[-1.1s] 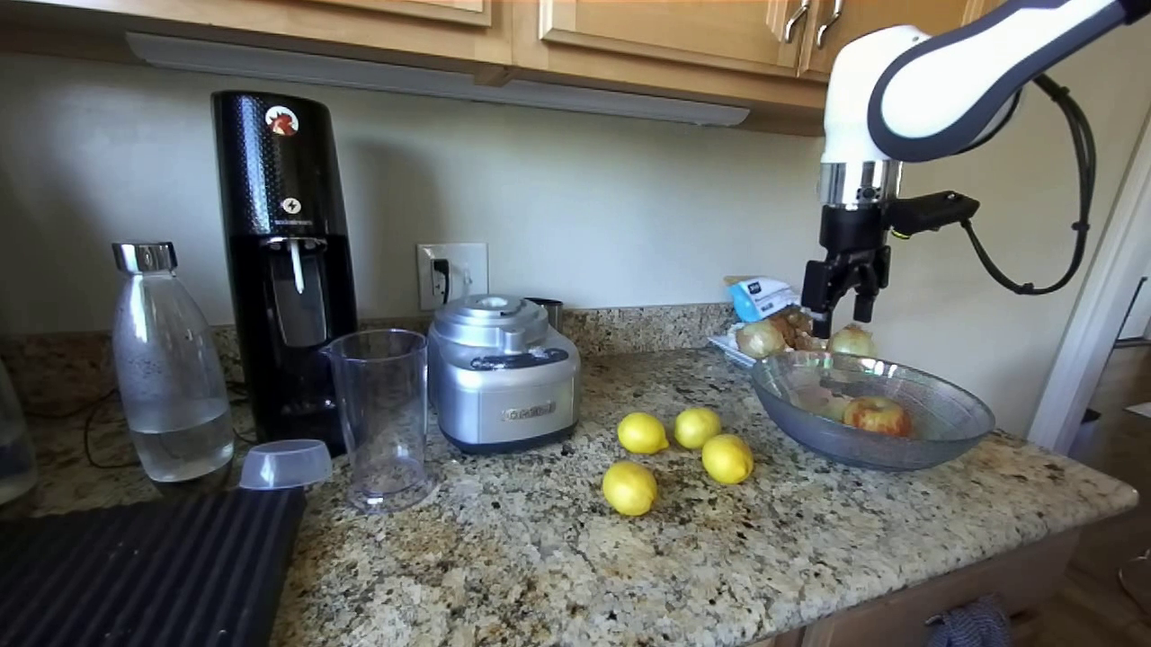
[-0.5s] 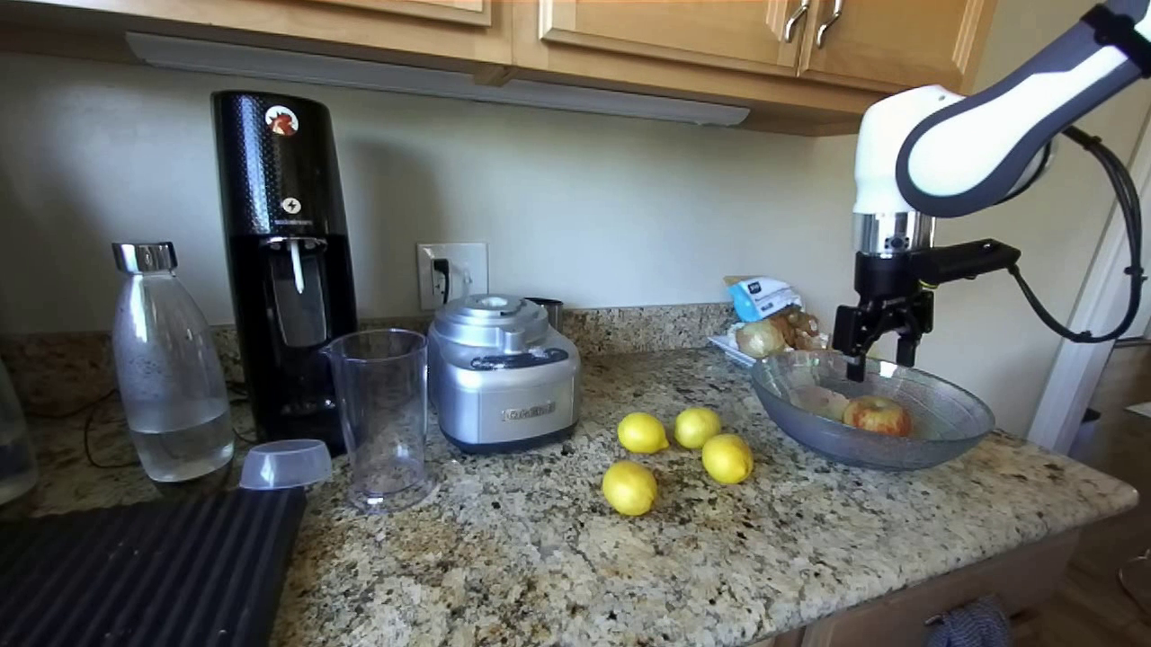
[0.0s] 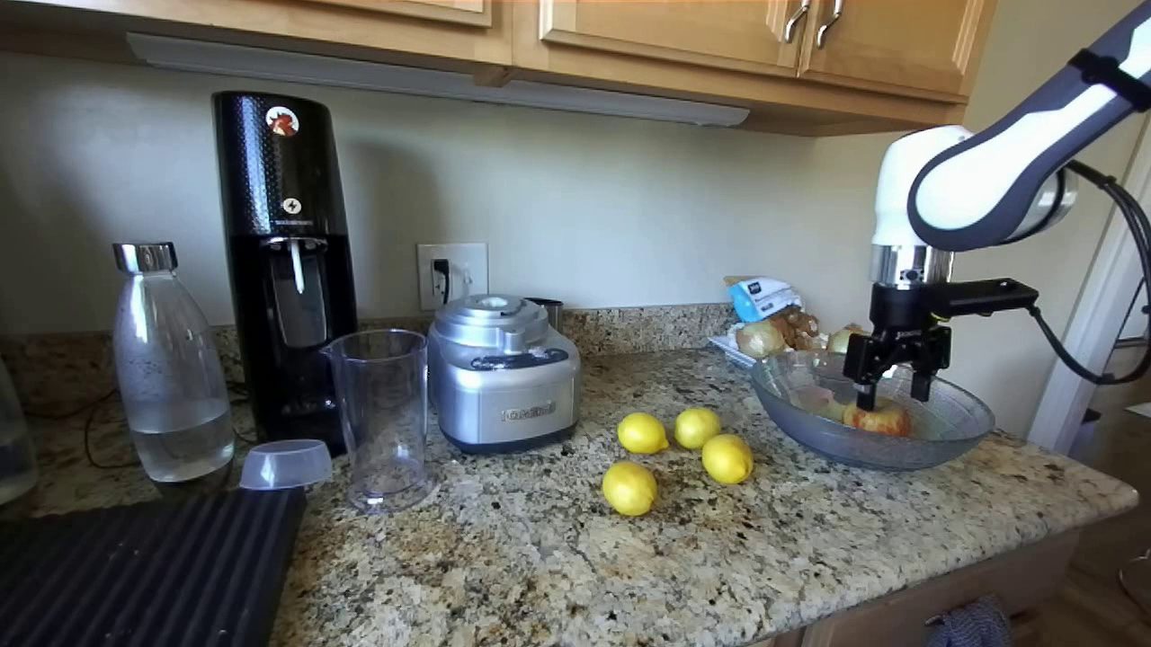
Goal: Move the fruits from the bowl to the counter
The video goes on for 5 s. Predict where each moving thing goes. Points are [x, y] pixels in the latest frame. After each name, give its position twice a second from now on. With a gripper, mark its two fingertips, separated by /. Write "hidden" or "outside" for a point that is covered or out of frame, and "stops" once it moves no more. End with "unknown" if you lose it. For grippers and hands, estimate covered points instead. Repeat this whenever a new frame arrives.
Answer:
red and yellow apple: [876, 422] [876, 422] [876, 422] [876, 422] [876, 422] [874, 422] [867, 409] [853, 362] [816, 340] [777, 381] [740, 441]
gripper: [917, 399]/[868, 408] [909, 408]/[865, 418] [905, 409]/[865, 421] [901, 409]/[864, 423] [894, 414]/[860, 429] [879, 425]/[847, 441] [872, 414]/[841, 428] [855, 366]/[822, 378] [817, 339]/[782, 351] [769, 377]/[731, 391] [728, 440]/[690, 458]

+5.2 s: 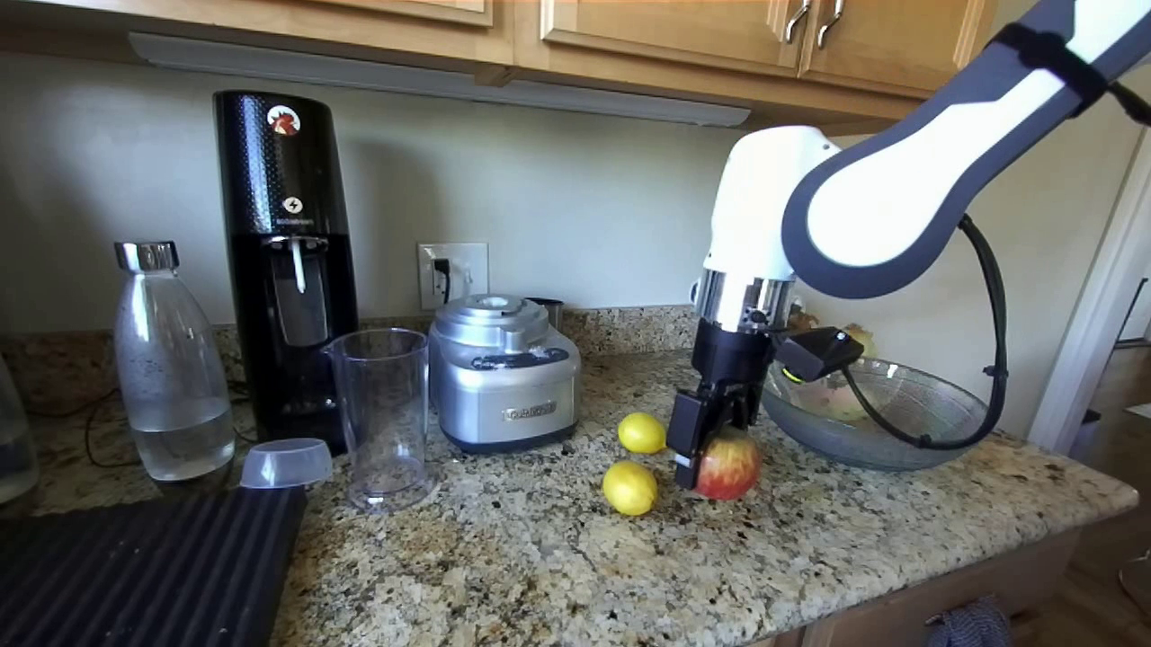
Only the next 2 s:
red and yellow apple: [725, 465] [722, 493] [710, 487] stops
gripper: [722, 463]/[686, 485] [721, 491]/[689, 519] [708, 472]/[676, 504] [692, 450]/[661, 480] [707, 401]/[675, 428]

